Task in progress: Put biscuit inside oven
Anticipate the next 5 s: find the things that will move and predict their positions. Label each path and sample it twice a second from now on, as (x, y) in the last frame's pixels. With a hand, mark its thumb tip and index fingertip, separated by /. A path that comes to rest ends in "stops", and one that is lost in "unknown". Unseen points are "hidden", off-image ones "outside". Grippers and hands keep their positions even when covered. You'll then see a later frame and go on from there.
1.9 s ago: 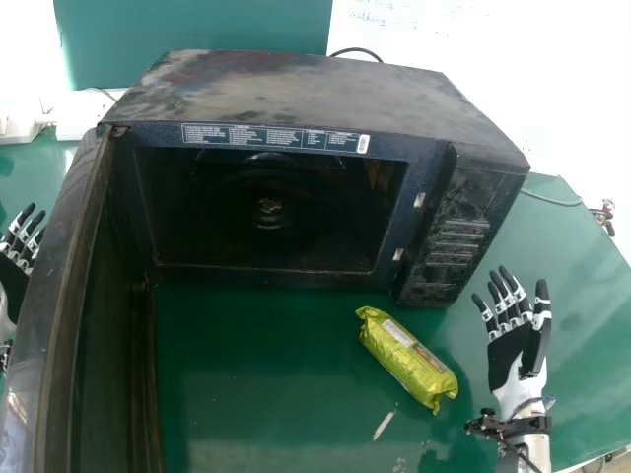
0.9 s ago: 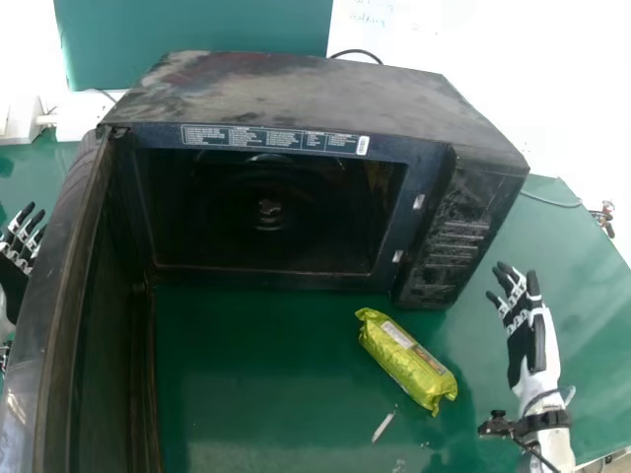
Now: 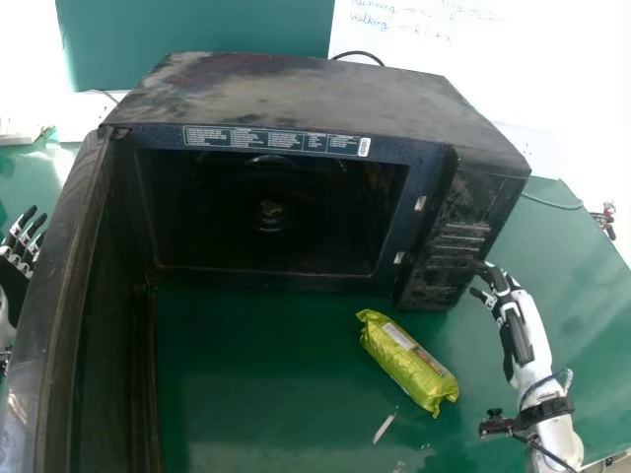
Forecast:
left robot hand: (0, 226)/(35, 206) (0, 226)/(36, 206) (0, 226)/(36, 206) (0, 226)/(38, 206) (0, 225)/(38, 205) (0, 224)/(40, 204) (0, 224)/(41, 206) (0, 224)/(41, 207) (1, 223)/(44, 206) stops
right robot hand: (495, 268)/(474, 262) (471, 277)/(459, 270) (457, 294)/(452, 282) (445, 307)/(445, 292) (440, 317)/(443, 298) (424, 339)/(438, 309) (415, 350)/(434, 314) (409, 362)/(431, 317) (400, 369)/(427, 322) (394, 367)/(423, 326) (394, 366)/(424, 323)

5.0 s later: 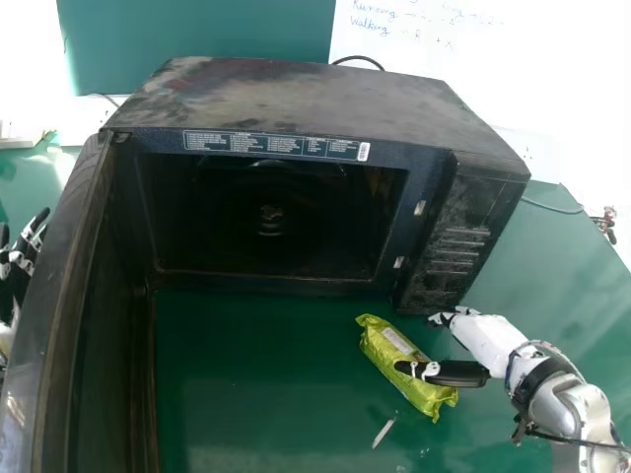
left robot hand: (4, 224)/(48, 208) (5, 222)/(50, 206) (10, 227)/(55, 208) (12, 228)/(56, 208) stops
right robot hand: (394, 366)/(424, 323) (392, 370)/(423, 326) (389, 368)/(423, 321) (384, 368)/(418, 321) (375, 377)/(411, 331) (372, 384)/(408, 339) (380, 384)/(415, 339) (383, 384)/(418, 339) (382, 384)/(416, 340) (382, 378)/(413, 338) (380, 371)/(411, 337)

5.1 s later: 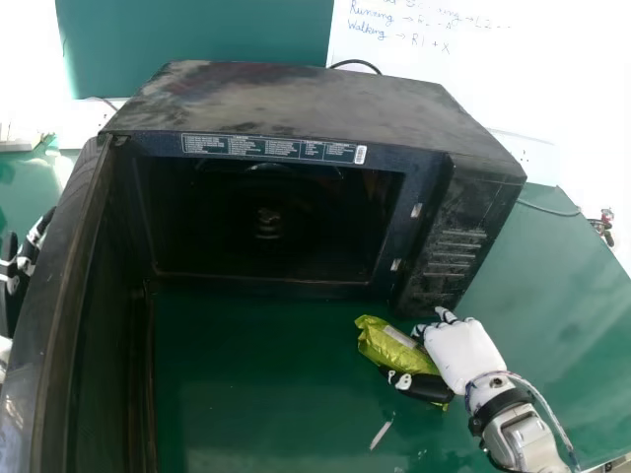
green biscuit packet: (405, 358) (403, 358) (403, 358) (404, 357) (406, 355) (405, 354) (403, 353) (395, 350) (390, 350) (380, 345) (374, 333)
right robot hand: (380, 370)/(411, 337) (379, 372)/(410, 337) (379, 374)/(410, 338) (384, 369)/(412, 338) (388, 363)/(414, 338) (388, 363)/(413, 337) (386, 362)/(412, 335) (380, 358)/(405, 333) (375, 357)/(399, 331) (365, 353)/(390, 325) (359, 341)/(386, 313)

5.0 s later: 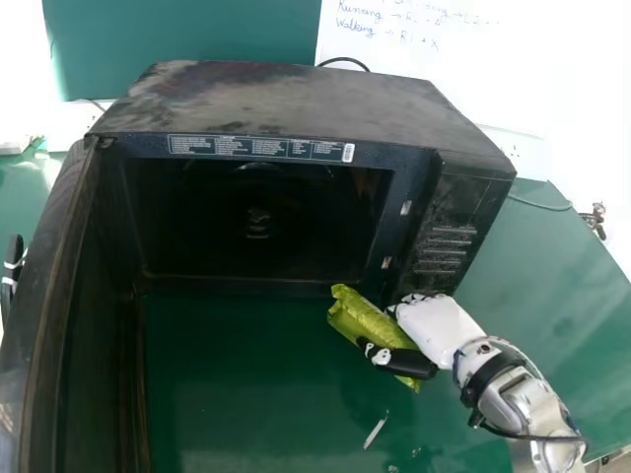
green biscuit packet: (374, 333) (356, 318) (338, 310) (322, 302) (313, 292) (303, 283) (295, 265) (285, 250) (279, 243) (277, 238) (277, 231)
right robot hand: (359, 341)/(386, 313) (341, 326)/(370, 299) (324, 318)/(352, 289) (308, 309)/(336, 280) (297, 299)/(326, 271) (287, 289)/(315, 261) (279, 272)/(308, 244) (268, 255)/(299, 227) (262, 248)/(293, 219) (260, 243)/(289, 214) (260, 237)/(289, 208)

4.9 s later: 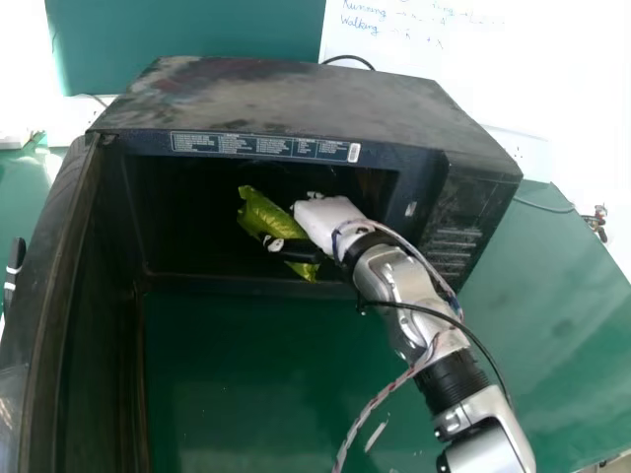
green biscuit packet: (278, 232) (274, 228) (269, 225) (269, 223) (268, 222) (268, 220) (268, 217) (264, 227) (261, 235) stops
left robot hand: (20, 238)/(59, 218) (18, 239)/(58, 218) (16, 239)/(57, 218) (13, 241)/(55, 218) stops
right robot hand: (261, 237)/(290, 209) (255, 233)/(285, 206) (249, 229)/(280, 203) (248, 227)/(278, 201) (247, 226)/(276, 200) (246, 224)/(275, 198) (246, 221)/(276, 196) (243, 225)/(274, 199) (239, 221)/(273, 194) (236, 207)/(271, 190) (239, 209)/(274, 195)

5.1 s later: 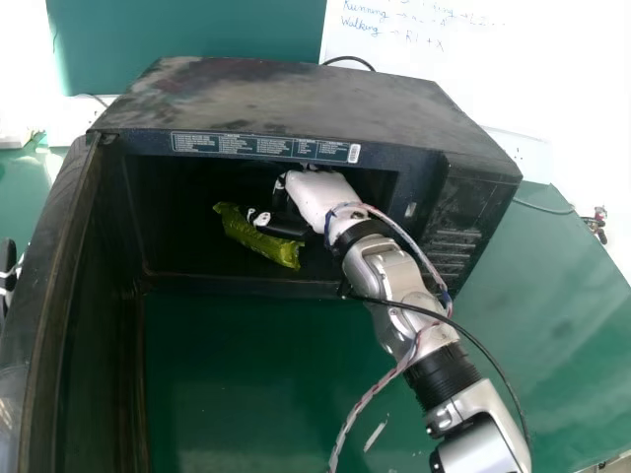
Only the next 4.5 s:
right robot hand: (240, 210)/(275, 196) (241, 216)/(274, 202) (247, 216)/(277, 204) (262, 235)/(290, 218) (273, 242)/(300, 228) (289, 261)/(315, 245) (322, 271)/(346, 256) (364, 279)/(386, 268) (421, 270)/(426, 267) (477, 261)/(466, 266)

